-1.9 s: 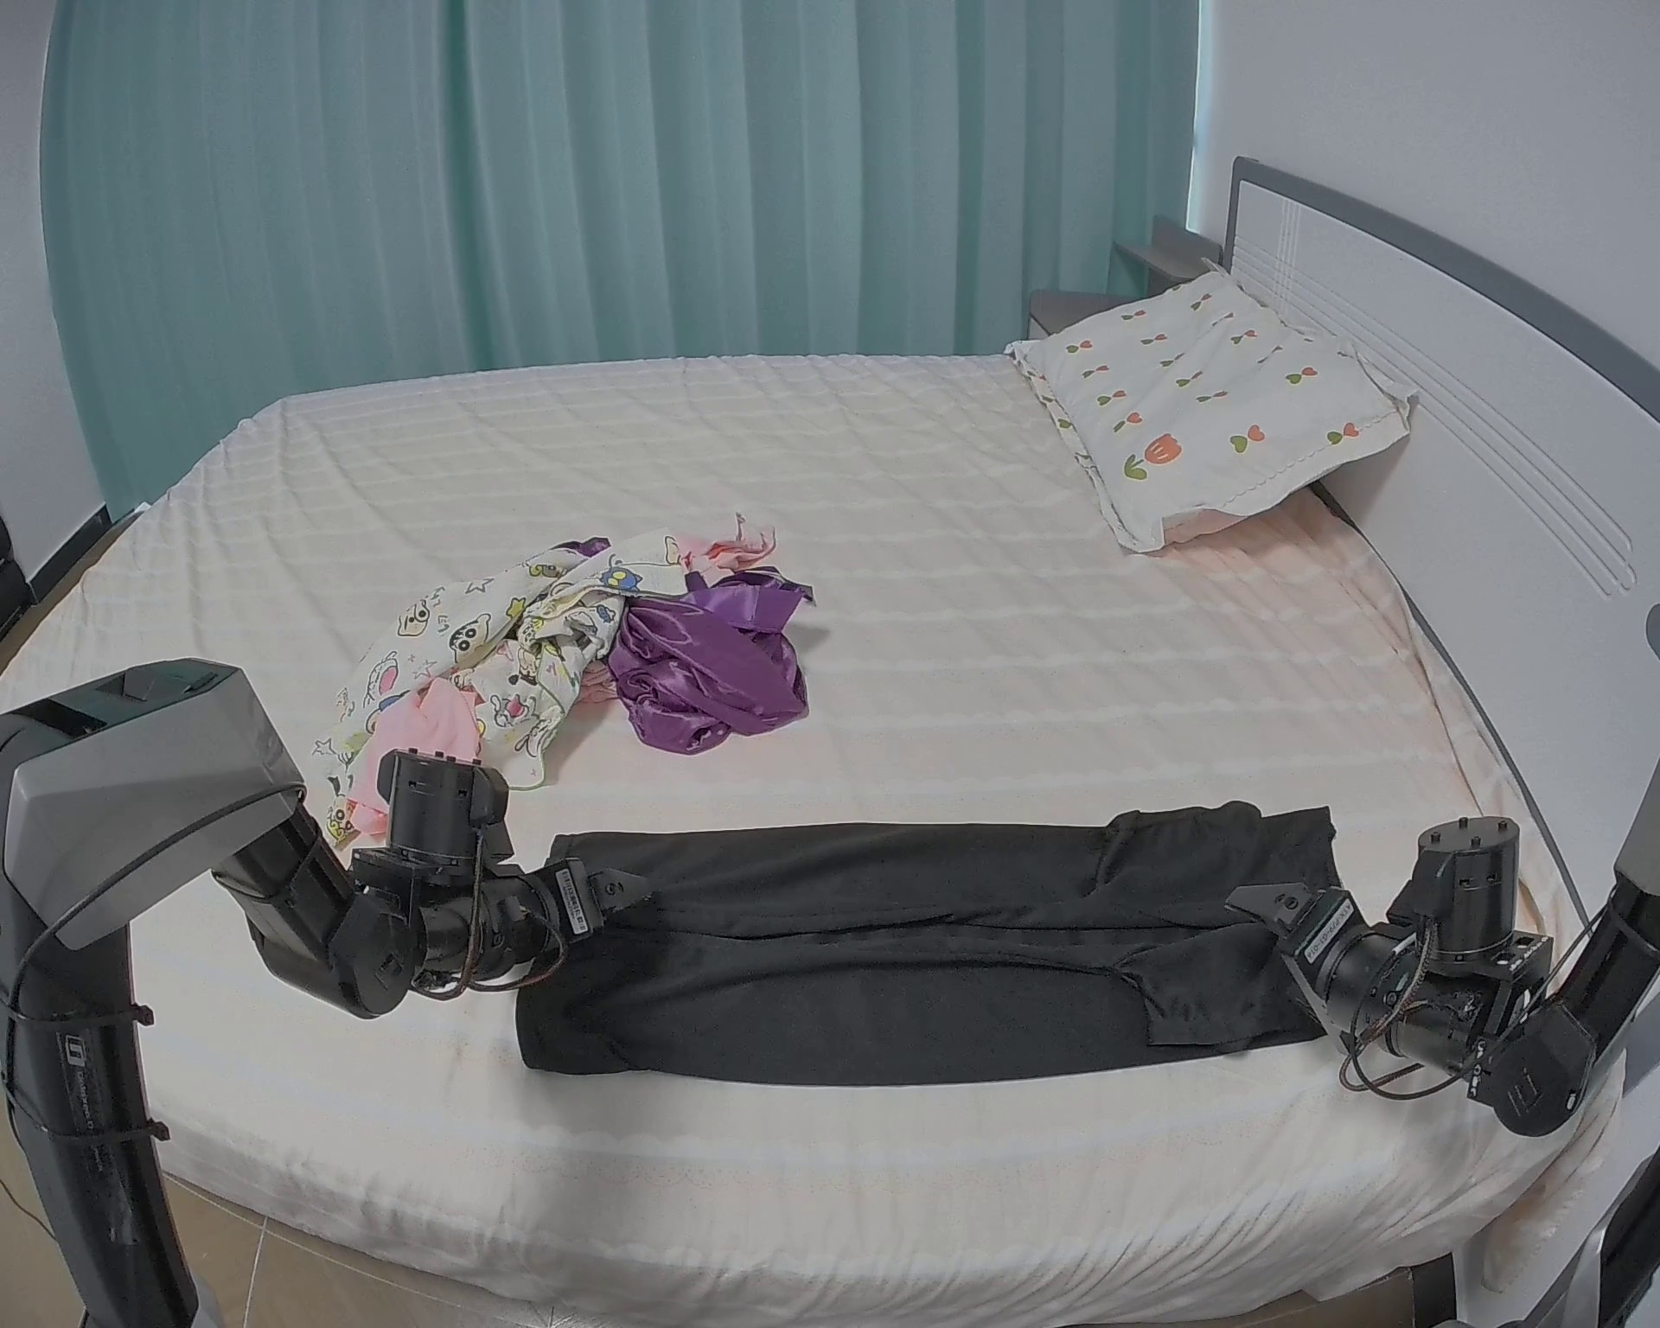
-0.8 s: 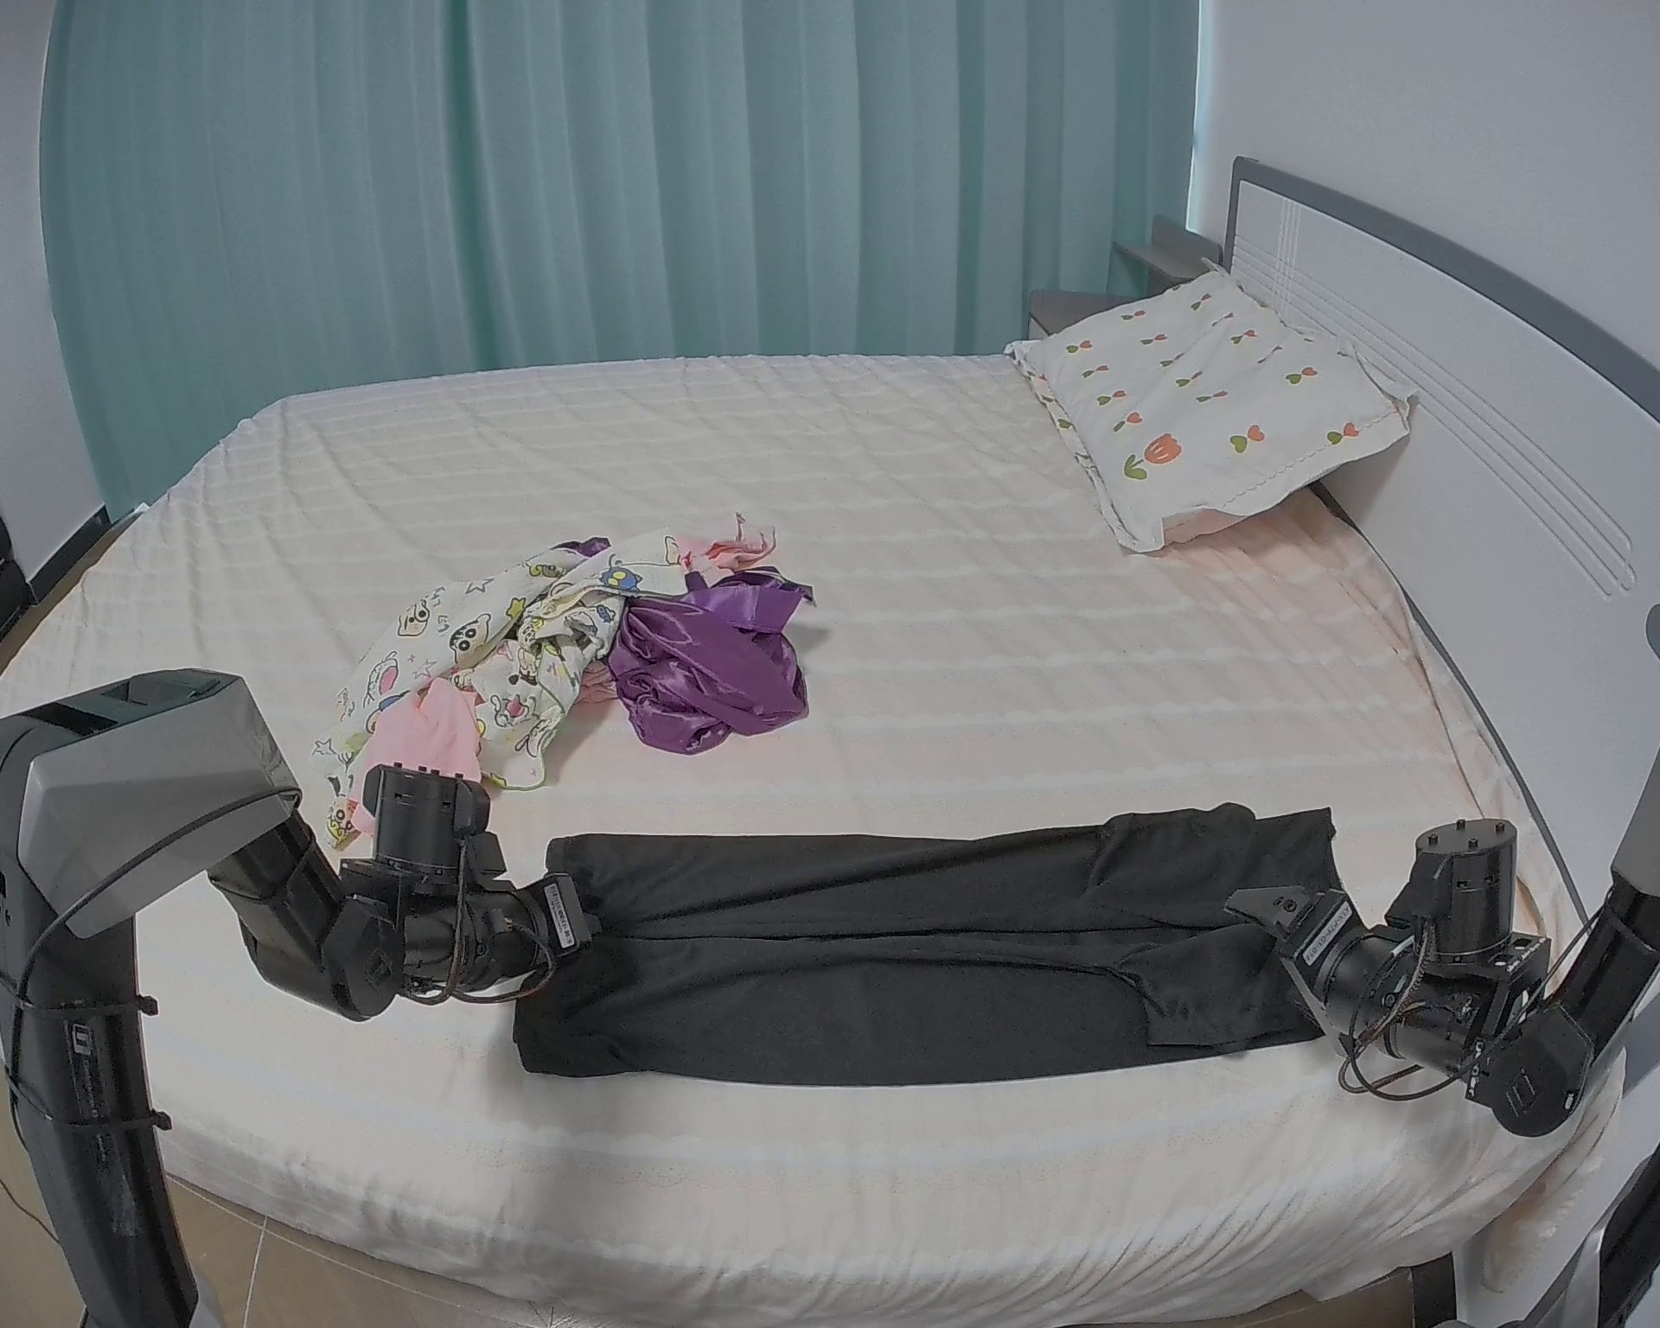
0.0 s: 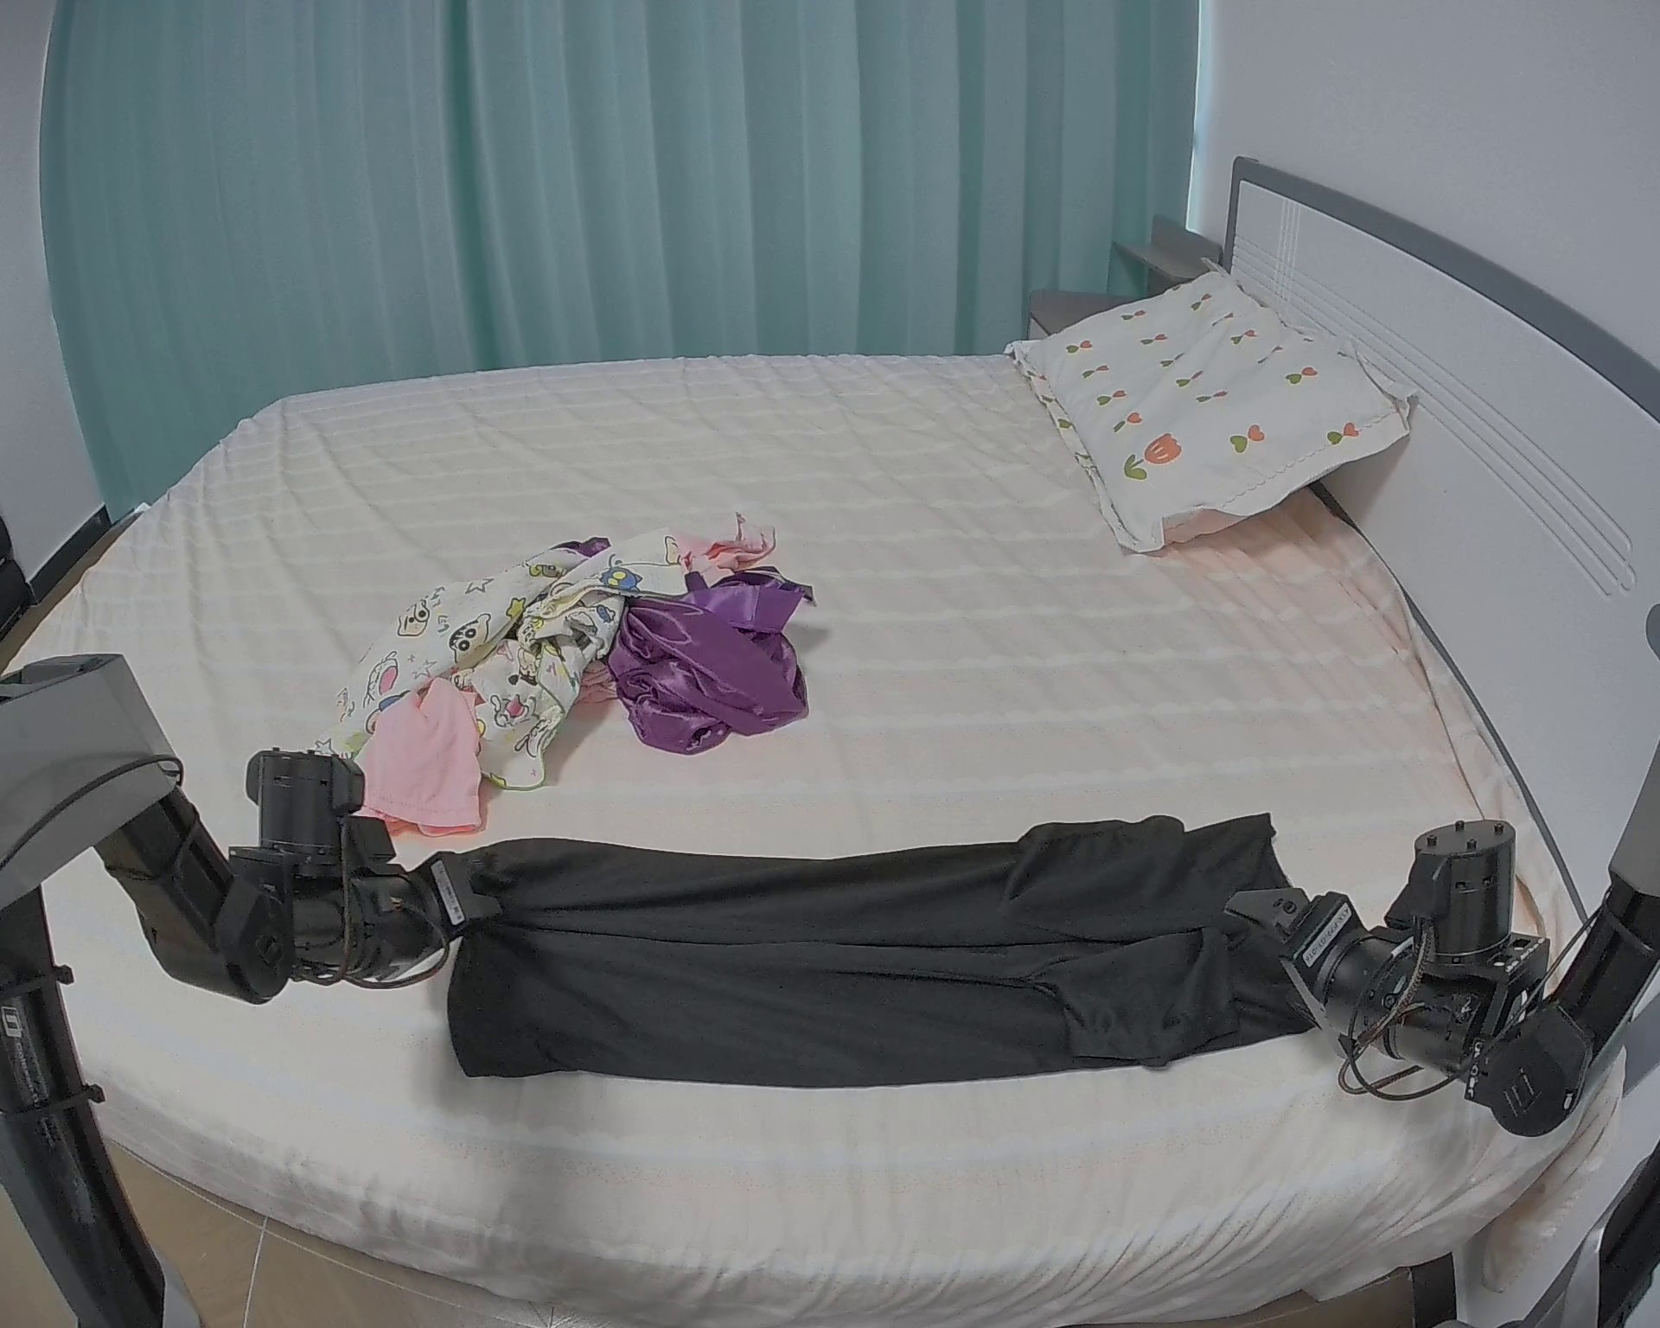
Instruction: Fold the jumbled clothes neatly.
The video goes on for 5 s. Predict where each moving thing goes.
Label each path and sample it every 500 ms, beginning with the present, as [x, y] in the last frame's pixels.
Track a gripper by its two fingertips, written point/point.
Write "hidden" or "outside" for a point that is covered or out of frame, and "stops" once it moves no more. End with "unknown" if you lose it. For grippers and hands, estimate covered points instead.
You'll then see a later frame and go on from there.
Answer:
black garment: [874, 957] [739, 968] [705, 974] [778, 971] [835, 967] [864, 967] [881, 972] [879, 977] [878, 957] [877, 925] [929, 923]
robot's left gripper: [491, 913]/[498, 909] [306, 882]/[311, 876] [306, 860]/[310, 853] [608, 814]/[618, 808] [900, 793]/[912, 787] [982, 745]/[994, 737] [917, 782]/[1046, 698] [768, 880]/[884, 792] [592, 1023]/[683, 933] [559, 1080]/[637, 985] [509, 1041]/[558, 934]
robot's right gripper: [1235, 902]/[1292, 991] [1233, 906]/[1288, 994] [1234, 906]/[1289, 994] [1240, 900]/[1294, 990] [1239, 902]/[1294, 991] [1235, 908]/[1291, 995] [1232, 911]/[1288, 998] [1231, 915]/[1288, 1002] [1229, 911]/[1283, 997] [1213, 937]/[1268, 1017] [1198, 886]/[1251, 970]

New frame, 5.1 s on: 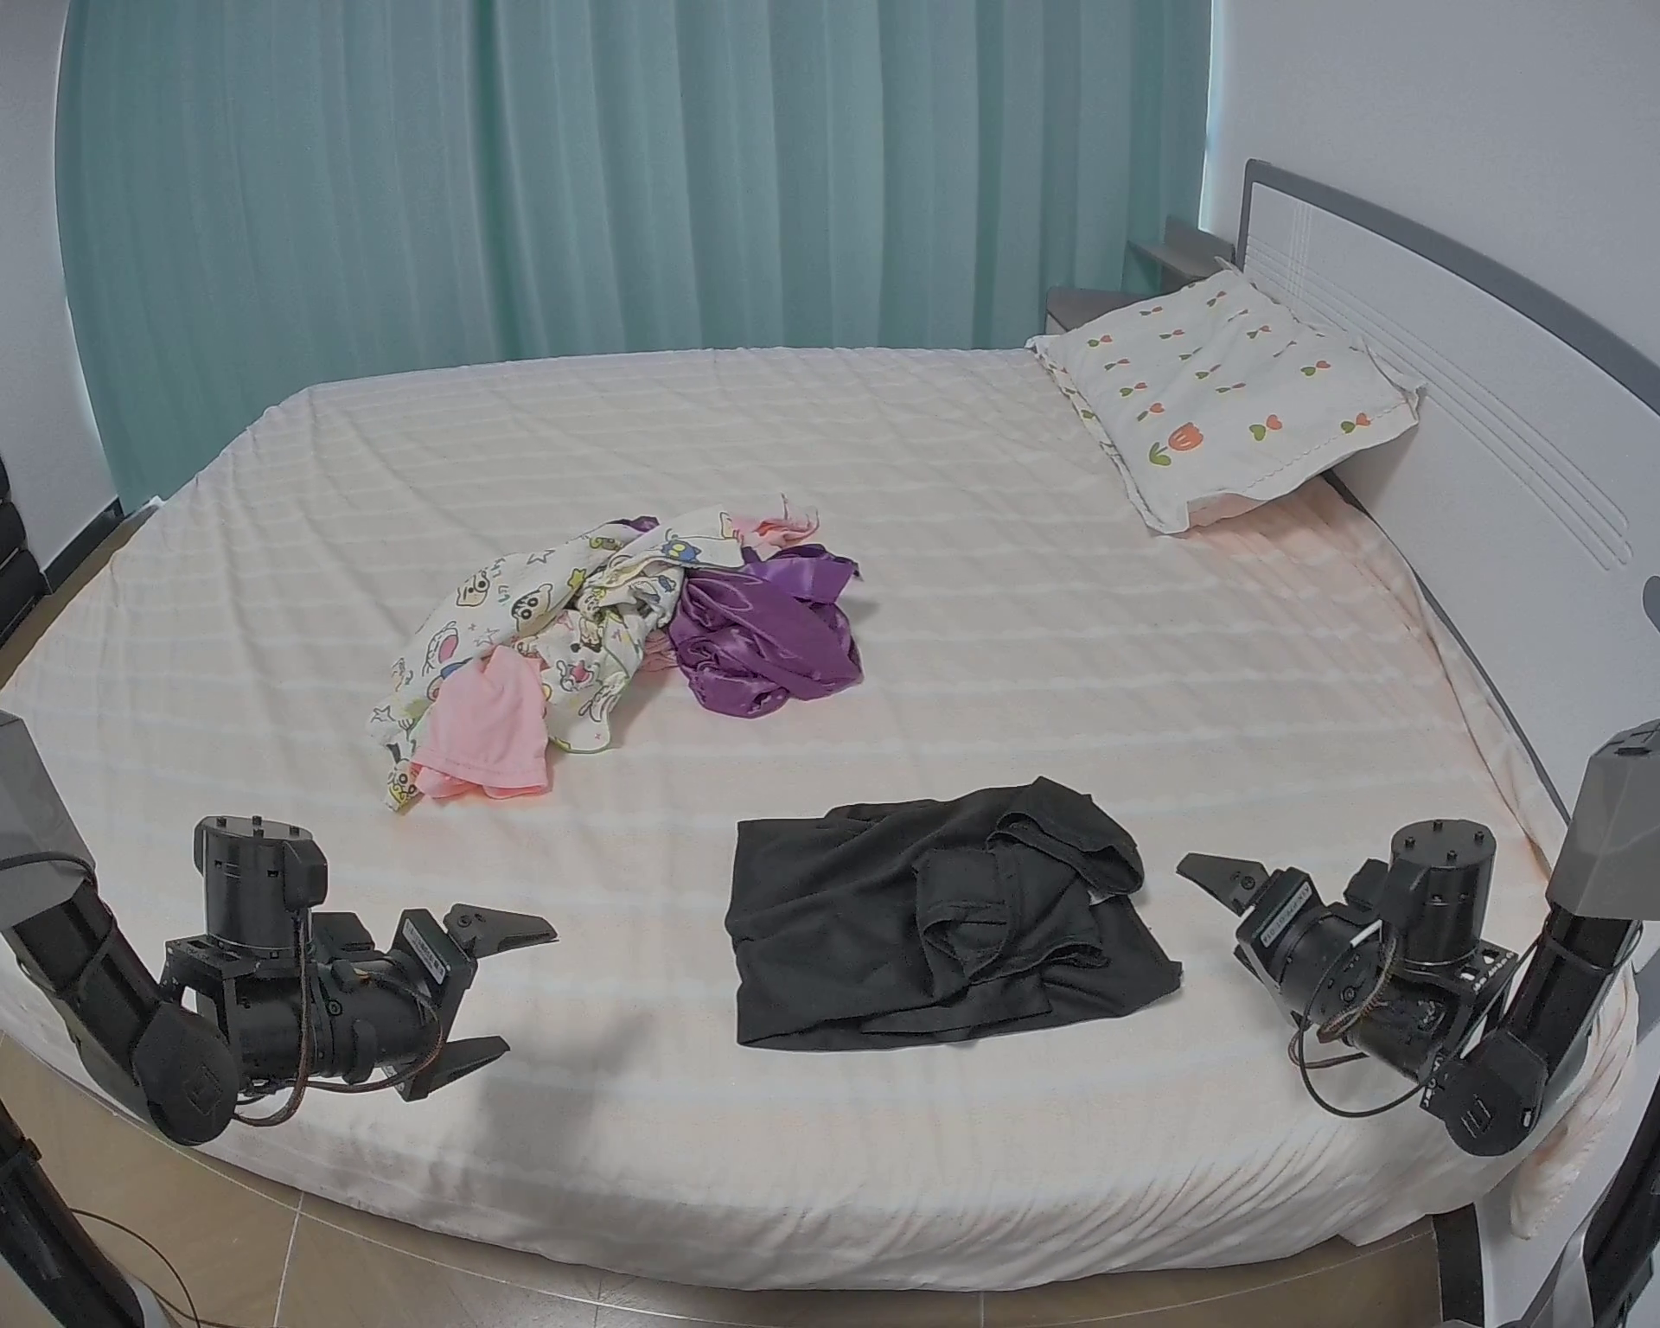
black garment: [942, 923] [1058, 918] [1072, 931] [1076, 929] stops
robot's right gripper: [1187, 864]/[1240, 948] [1111, 797]/[1167, 886] [1137, 772]/[1187, 861] [1211, 723]/[1246, 815] [1222, 748]/[1269, 835] [1115, 855]/[1196, 915] [1118, 902]/[1155, 922] [1202, 917]/[1207, 920] [1287, 914]/[1290, 918] [1316, 885]/[1335, 939] [1291, 912]/[1327, 987]

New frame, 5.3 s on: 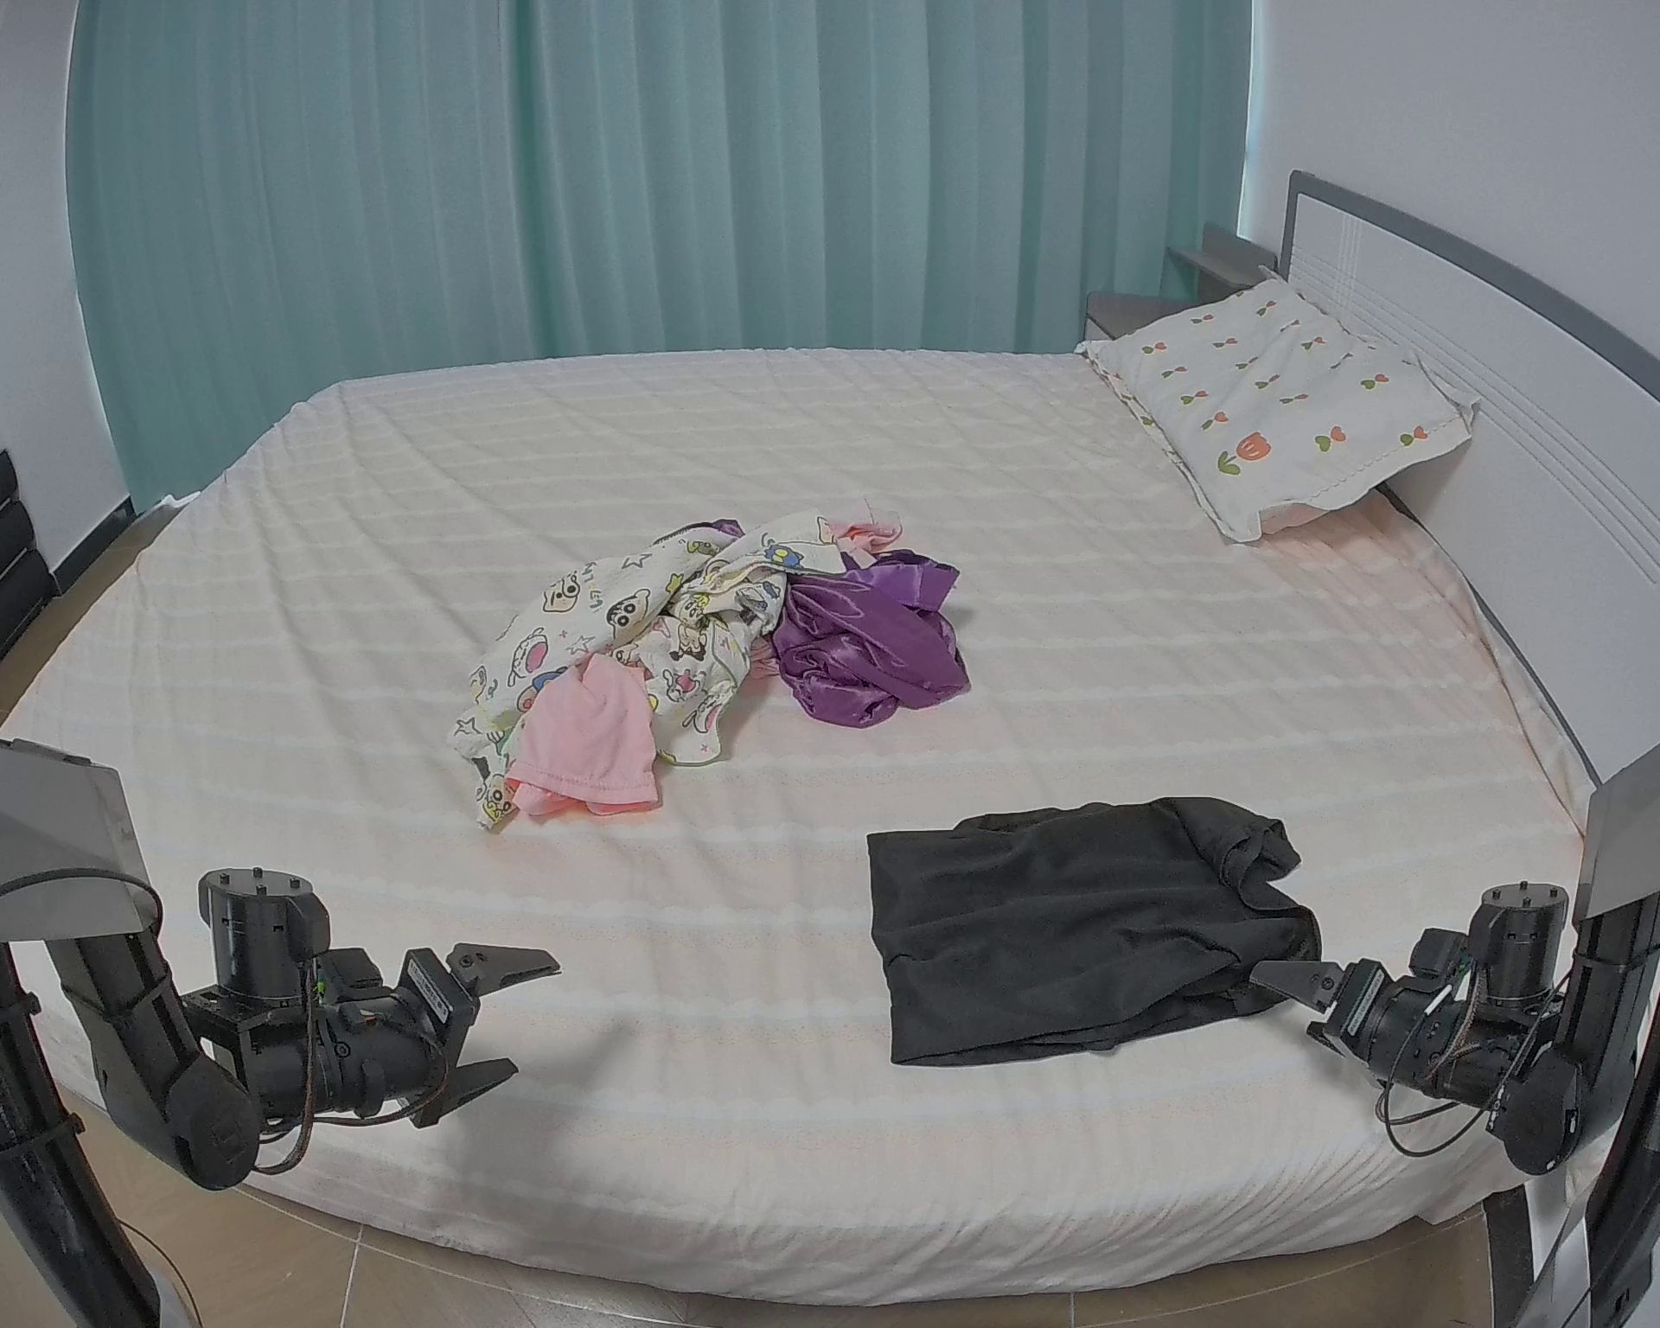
black garment: [1087, 931] [1087, 931] [1087, 931] [1087, 931] [1087, 931] [1088, 931] [1090, 931] [1092, 931] [1092, 931] [1092, 958] [1092, 975]
robot's right gripper: [1259, 969]/[1312, 1025] [1226, 972]/[1283, 1011] [1281, 997]/[1286, 999] [1271, 1014]/[1287, 1020] [1226, 963]/[1282, 1003] [1272, 979]/[1276, 982] [1328, 977]/[1332, 979] [1349, 984]/[1364, 990] [1334, 907]/[1394, 960] [1219, 836]/[1267, 911] [1144, 827]/[1198, 907]

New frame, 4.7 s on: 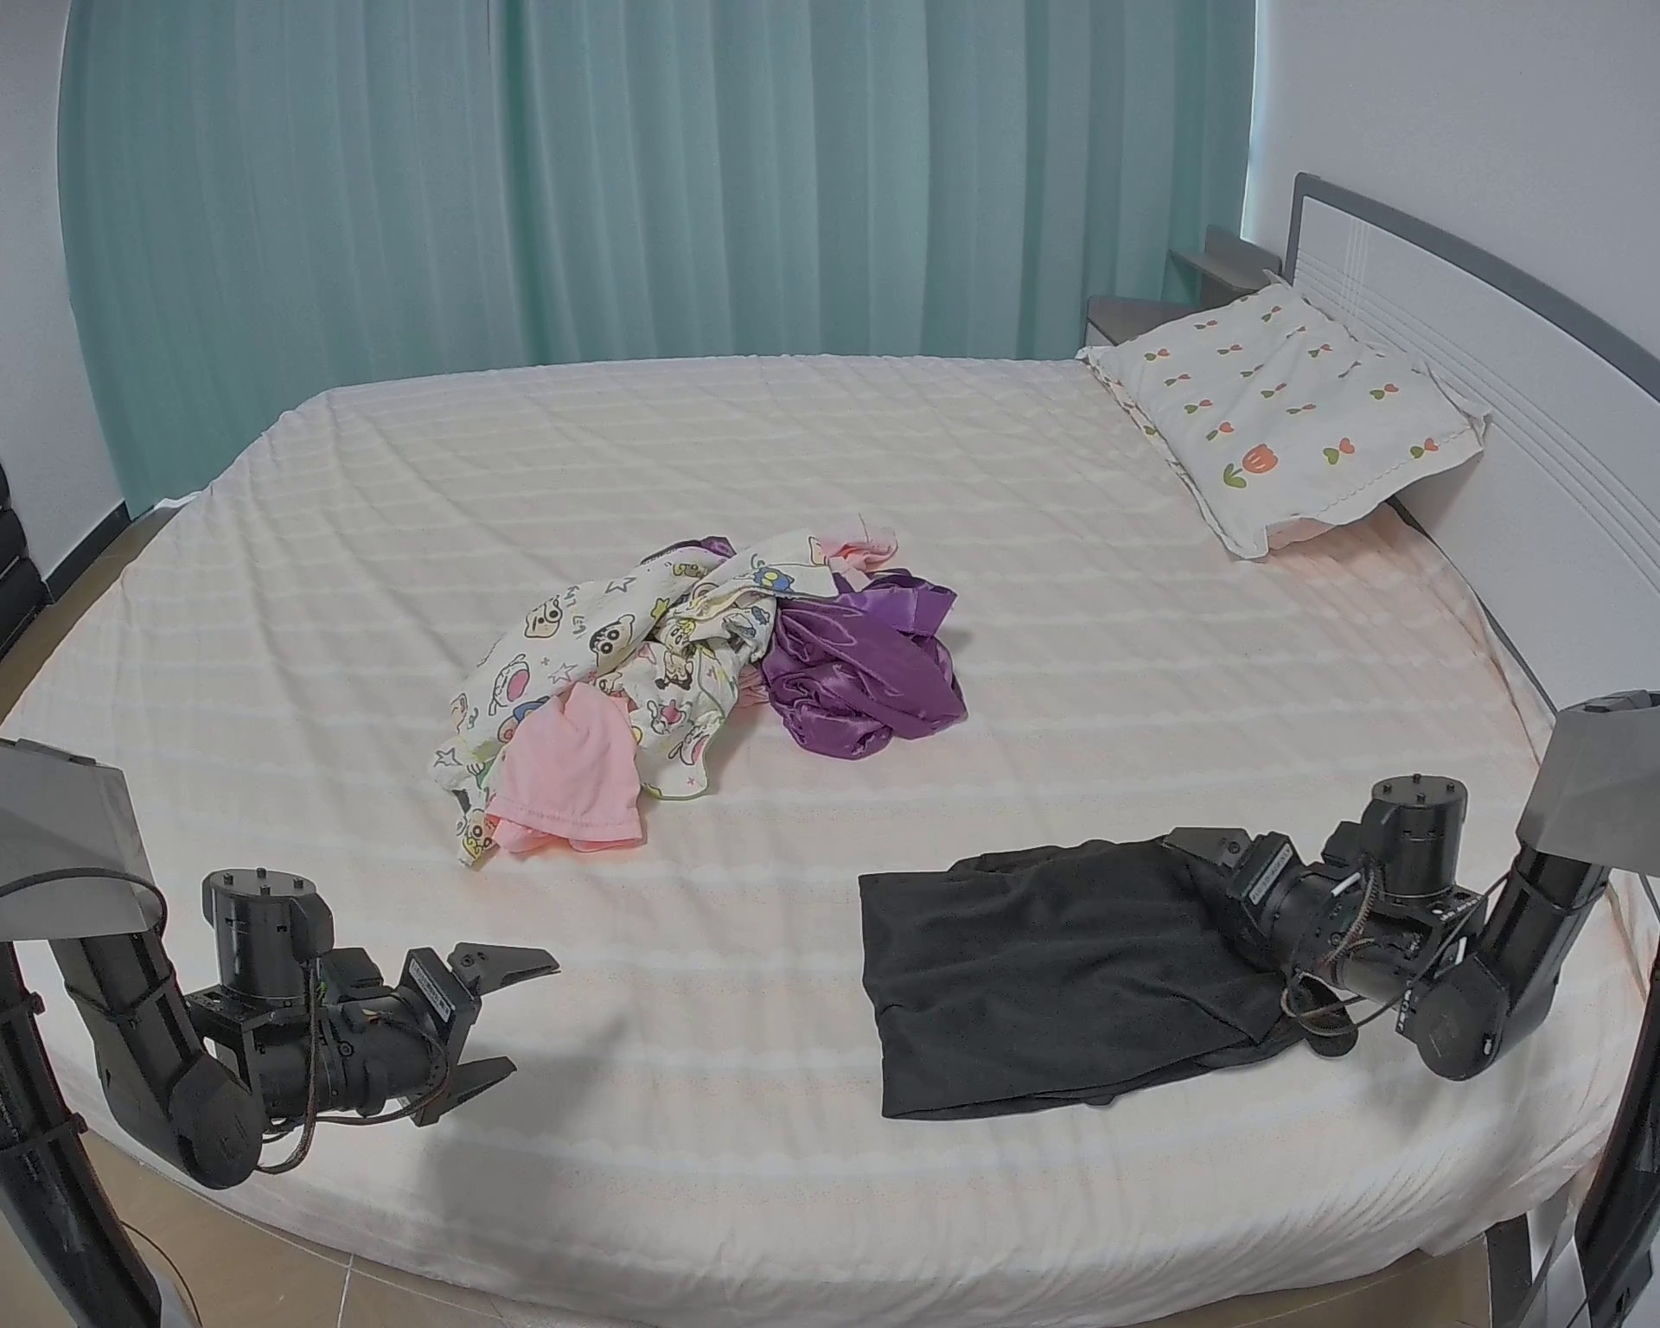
robot's right gripper: [1175, 836]/[1228, 914] [1166, 802]/[1218, 883] [1248, 764]/[1288, 848] [1267, 759]/[1309, 846] [1166, 808]/[1220, 890] [1213, 757]/[1255, 839] [1238, 773]/[1278, 854] [1253, 850]/[1311, 910] [1246, 929]/[1312, 977] [1241, 964]/[1309, 1007] [1295, 1018]/[1300, 1020]

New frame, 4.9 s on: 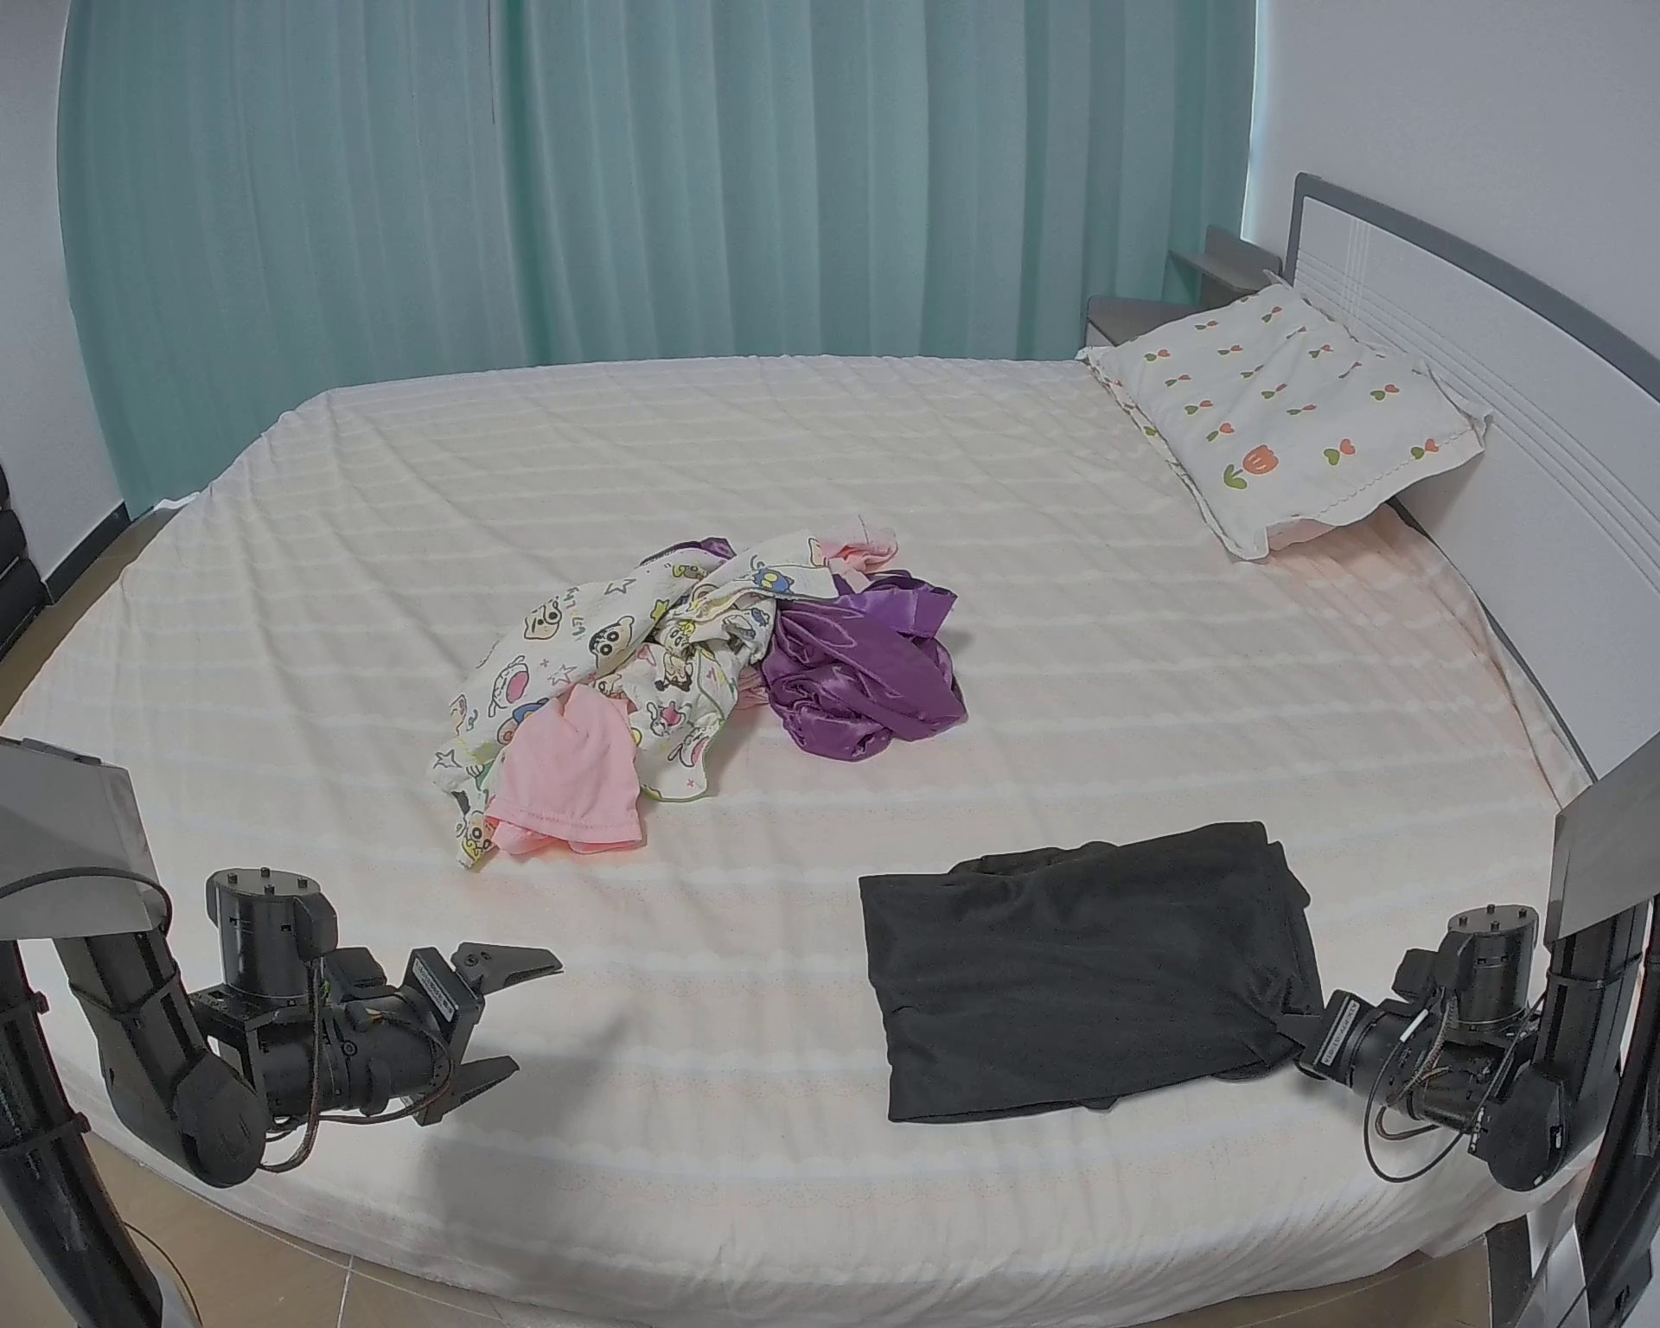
black garment: [1092, 973] [1094, 973] [1095, 973] [1097, 975] [1057, 941] [999, 902] [950, 889] [939, 921] [908, 947] [876, 973] [863, 988]
robot's left gripper: [516, 1062]/[558, 963] [516, 1063]/[558, 964] [519, 1065]/[562, 967] [520, 1068]/[564, 970] [520, 1069]/[564, 971] [515, 1059]/[559, 960] [525, 1054]/[571, 958] [533, 1057]/[580, 961] [545, 1062]/[594, 968] [544, 1055]/[592, 961] [556, 962]/[618, 877]
robot's right gripper: [1287, 1020]/[1292, 1022] [1292, 1019]/[1310, 1028] [1297, 944]/[1367, 986] [1302, 927]/[1370, 971] [1301, 927]/[1369, 971] [1300, 921]/[1364, 971] [1292, 918]/[1356, 968] [1291, 918]/[1355, 968] [1284, 923]/[1349, 972] [1272, 928]/[1337, 979] [1220, 961]/[1284, 1014]

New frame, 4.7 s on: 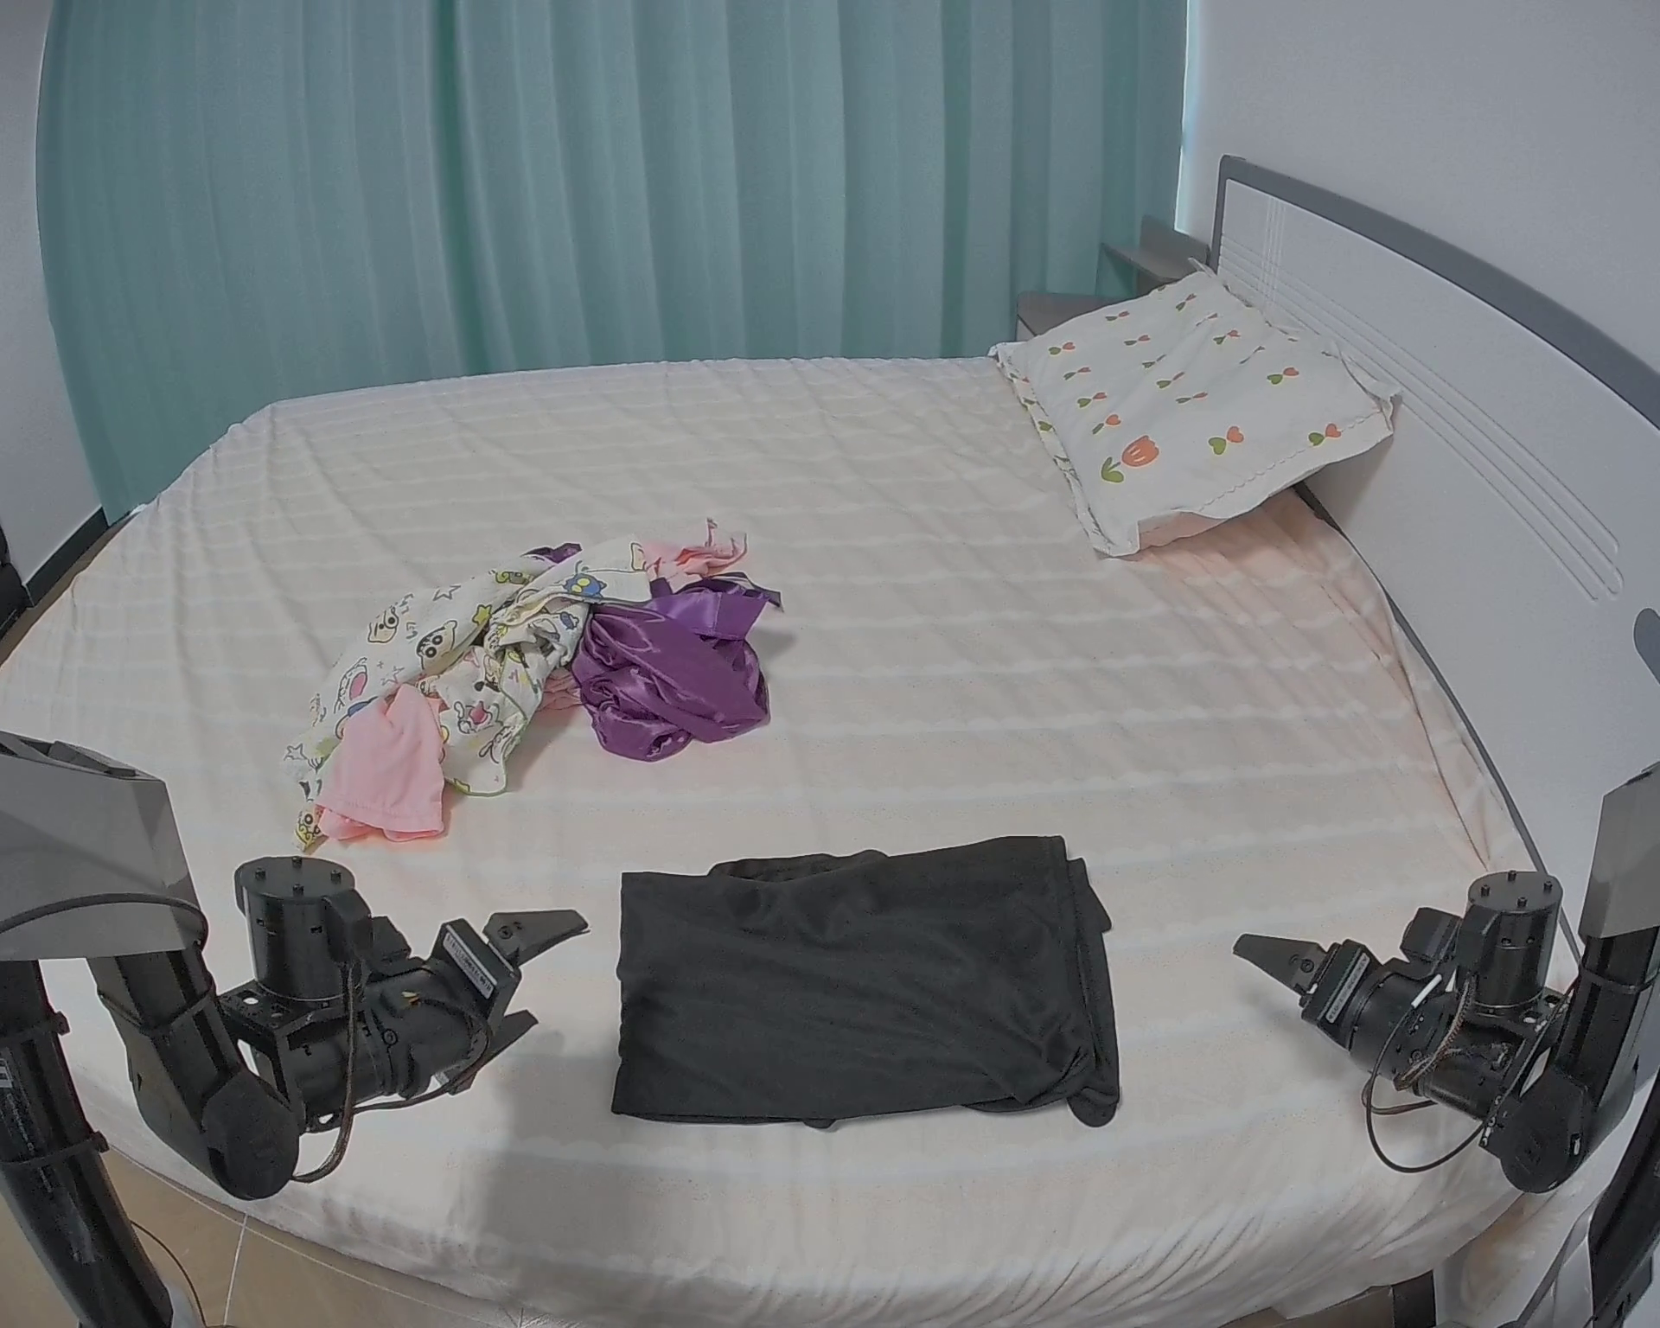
robot's left gripper: [533, 1019]/[583, 925] [575, 940]/[647, 864] [622, 929]/[705, 874] [647, 896]/[654, 891] [635, 884]/[642, 878] [635, 882]/[642, 876] [628, 883]/[635, 877] [606, 914]/[662, 859] [609, 991]/[688, 924] [617, 1066]/[713, 1032] [645, 1097]/[748, 1073]
robot's right gripper: [1246, 939]/[1308, 995] [1210, 972]/[1274, 1025] [1183, 998]/[1250, 1047] [1116, 1059]/[1194, 1098] [1027, 1056]/[1113, 1091] [1061, 1086]/[1075, 1090] [1101, 1081]/[1108, 1082] [1066, 1094]/[1119, 1103] [1099, 977]/[1184, 1012] [1076, 858]/[1154, 908] [1046, 845]/[1122, 895]

